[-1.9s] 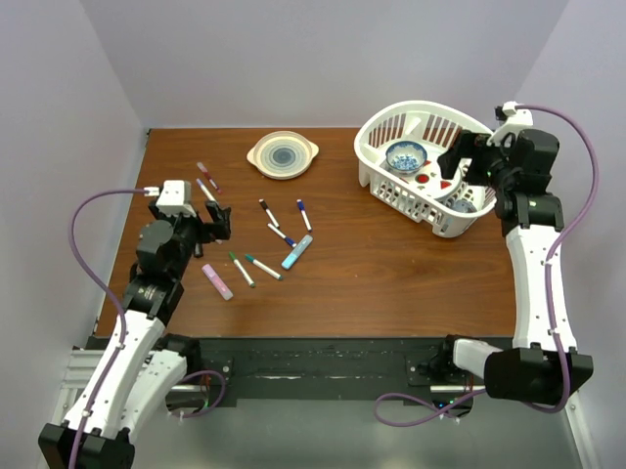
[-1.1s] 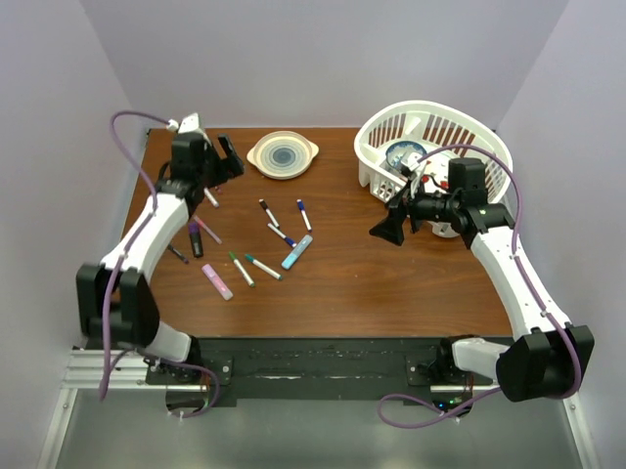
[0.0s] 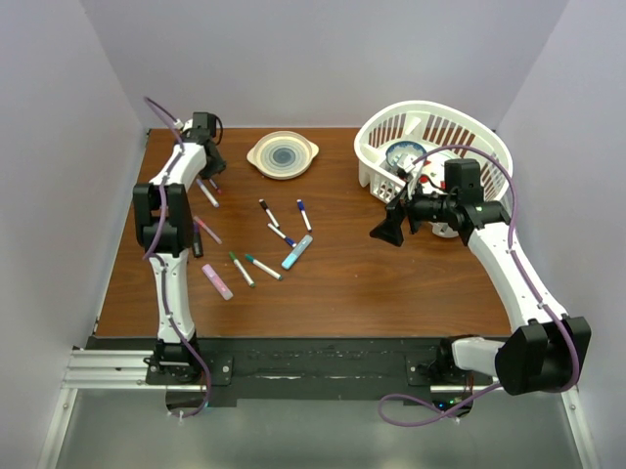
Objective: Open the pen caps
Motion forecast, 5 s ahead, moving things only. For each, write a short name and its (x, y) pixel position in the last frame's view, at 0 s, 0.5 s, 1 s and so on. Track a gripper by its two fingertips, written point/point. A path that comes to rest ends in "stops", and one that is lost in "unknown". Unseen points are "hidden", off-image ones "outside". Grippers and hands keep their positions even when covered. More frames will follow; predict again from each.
red pen: (209, 178) (209, 178) (209, 178) (208, 177) (241, 168) (291, 212) (306, 223) (307, 224) (308, 224) (315, 229) (319, 233)
translucent pink pen cap: hidden hidden hidden hidden (238, 147) (288, 188) (299, 198) (299, 200) (299, 200) hidden hidden
robot's left gripper: (210, 176)/(217, 172) (206, 180)/(213, 177) (205, 182)/(209, 180) (210, 178)/(211, 178) (245, 174)/(245, 173) (299, 227)/(299, 227) (306, 227)/(306, 227) (308, 229)/(308, 229) (308, 229)/(309, 229) (302, 220)/(313, 217) (303, 219)/(314, 214)
robot's right gripper: (370, 232)/(385, 208) (371, 232)/(385, 208) (372, 232)/(386, 208) (373, 231)/(388, 207) (371, 236)/(383, 212) (331, 253)/(338, 235) (299, 262)/(307, 251) (300, 254)/(302, 252) (302, 247)/(303, 246) (313, 250)/(313, 249) (322, 251)/(322, 250)

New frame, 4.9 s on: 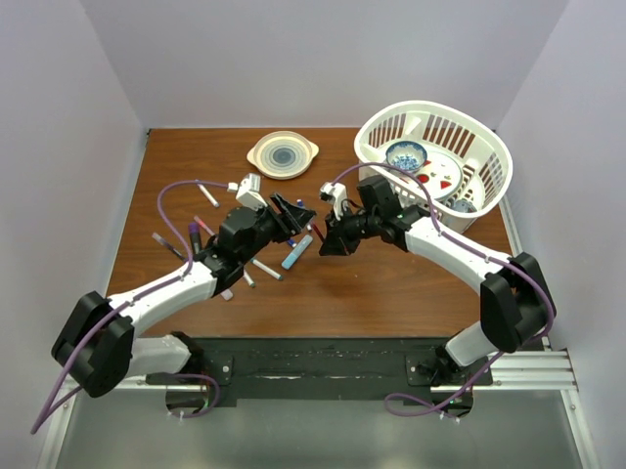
red pen: (319, 233) (321, 234) (322, 234) (324, 240) (332, 244) (350, 244) (365, 242) (366, 248) stops
robot's left gripper: (302, 217)/(314, 212) (313, 215)/(317, 213) (320, 216)/(322, 216) (328, 220)/(329, 220) (276, 164)/(278, 163) (232, 179)/(234, 177) (227, 177)/(229, 176) (219, 185)/(227, 183) (211, 183)/(230, 177) (205, 172)/(231, 167) (203, 212)/(232, 208)
robot's right gripper: (321, 251)/(322, 250) (324, 252)/(325, 251) (319, 258)/(325, 248) (323, 243)/(324, 243) (315, 253)/(315, 252) (341, 238)/(342, 237) (362, 243)/(363, 242) (363, 247)/(365, 245) (361, 250)/(369, 244) (348, 245)/(358, 233) (308, 221)/(319, 212)

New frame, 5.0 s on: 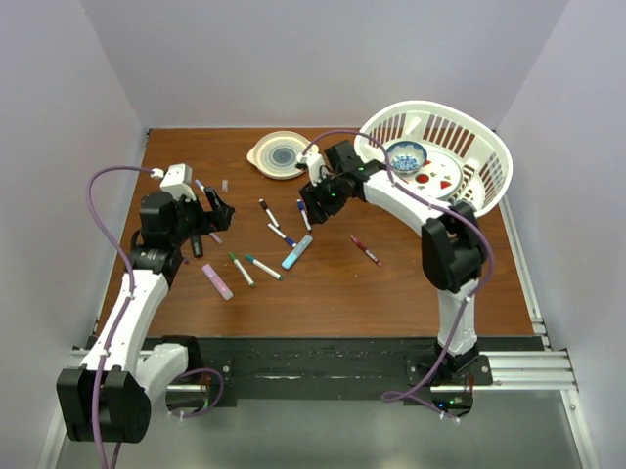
white marker with blue tip: (304, 215) (306, 215) (308, 214) (310, 214) (303, 232) (300, 237) (301, 240) (306, 242) (294, 257) (310, 258) (316, 251)
blue marker cap: (300, 204) hidden (299, 205) (300, 205) (293, 221) hidden hidden hidden hidden hidden hidden
robot's left gripper: (204, 212)/(232, 209) (198, 211)/(228, 208) (200, 211)/(229, 208) (235, 219)/(255, 215) (284, 227)/(294, 220) (292, 222)/(296, 218) (294, 222)/(296, 220) (305, 222)/(307, 221) (251, 176)/(252, 174) (228, 181)/(231, 179) (218, 182)/(221, 181)
robot's right gripper: (310, 222)/(320, 212) (304, 220)/(312, 214) (312, 218)/(314, 217) (319, 225)/(319, 224) (305, 242)/(306, 242) (302, 242)/(302, 241) (300, 244)/(304, 238) (299, 243)/(300, 242) (284, 254)/(285, 253) (300, 259)/(301, 258) (306, 251)/(307, 251)

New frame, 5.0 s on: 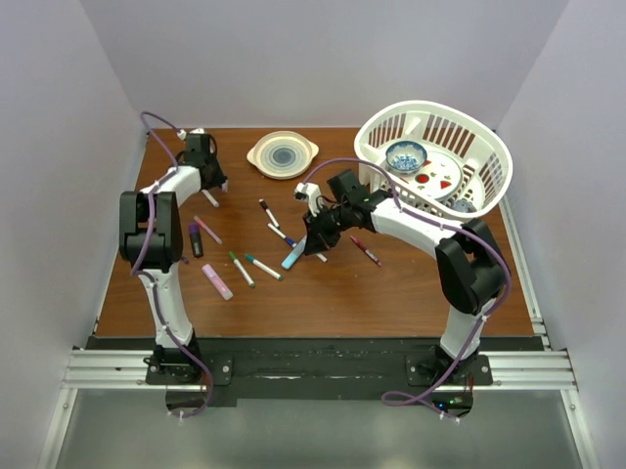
white marker with blue tip: (316, 251) (319, 246) (323, 240) (341, 237) (361, 249) (366, 256) (369, 261) stops
robot's left gripper: (218, 182)/(221, 181) (216, 185)/(219, 184) (214, 186)/(221, 184) (192, 171)/(214, 163) (185, 203)/(215, 194) (187, 209)/(216, 200) (189, 214)/(215, 202) (188, 198)/(204, 185) (189, 184)/(199, 177) (193, 186)/(200, 182) (193, 186)/(195, 186)
robot's right gripper: (306, 251)/(307, 251) (311, 247)/(311, 246) (315, 241)/(316, 240) (332, 234)/(332, 234) (357, 252)/(358, 251) (363, 262)/(367, 257) (362, 250)/(366, 245) (356, 247)/(360, 242) stops

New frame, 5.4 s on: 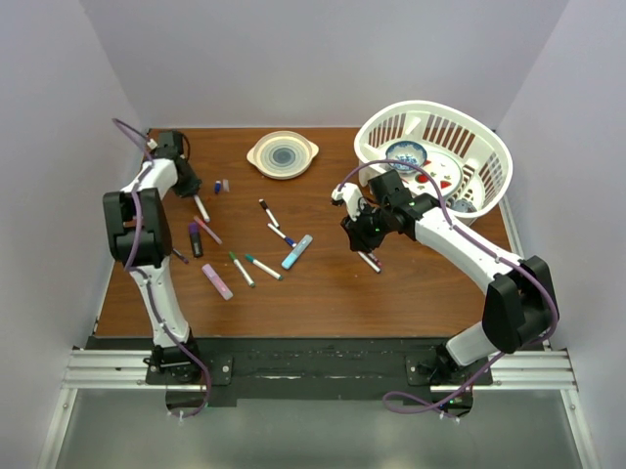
white marker with lavender tip: (200, 205) (228, 218) (272, 241) (287, 245) (291, 249) (293, 251) (293, 251) (291, 257) (298, 263) (314, 248) (323, 236)
lavender marker cap: hidden (222, 203) (268, 224) (283, 228) (284, 231) (285, 233) (286, 234) hidden hidden (221, 203) (224, 195)
robot's left gripper: (193, 193)/(195, 192) (222, 200)/(223, 199) (276, 223)/(277, 222) (284, 221)/(285, 221) (282, 222)/(286, 219) (286, 226)/(290, 223) (292, 228)/(293, 227) (273, 211)/(273, 210) (226, 183)/(227, 181) (222, 205)/(223, 203) (215, 200)/(221, 192)
robot's right gripper: (352, 248)/(356, 242) (334, 260)/(340, 246) (292, 255)/(300, 243) (277, 250)/(286, 246) (285, 252)/(286, 252) (285, 256)/(286, 255) (286, 257)/(287, 256) (276, 245)/(277, 244) (292, 273)/(292, 272) (312, 249)/(313, 248) (317, 240)/(318, 239)

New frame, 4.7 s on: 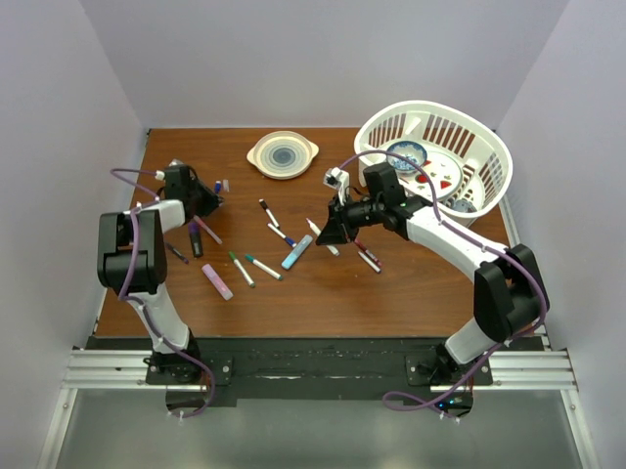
white marker with lavender tip: (323, 236) (328, 235) (355, 235) (383, 242) (384, 249) stops
white marker with black cap: (269, 213) (269, 213) (269, 213) (269, 213) (269, 213) (269, 213) (269, 213) (268, 214) (259, 219) (275, 235) (306, 250)
white marker with blue cap: (282, 235) (282, 235) (282, 235) (282, 235) (282, 235) (282, 235) (282, 235) (282, 237) (283, 246) stops
robot's left gripper: (219, 203)/(222, 199) (211, 198)/(220, 188) (184, 177)/(207, 164) (197, 217)/(221, 210) (202, 217)/(226, 211) (240, 227)/(260, 224) (253, 214)/(267, 207) (255, 207)/(263, 203) (254, 207)/(257, 205) (271, 219)/(273, 218) (307, 231)/(309, 231)
robot's right gripper: (317, 242)/(318, 240) (319, 239)/(320, 238) (353, 235)/(355, 233) (381, 246)/(383, 244) (381, 253)/(385, 249) (373, 245)/(378, 239) (364, 240)/(369, 233) (361, 241)/(365, 234) (359, 245)/(362, 237) (333, 265)/(337, 246) (299, 269)/(306, 262)

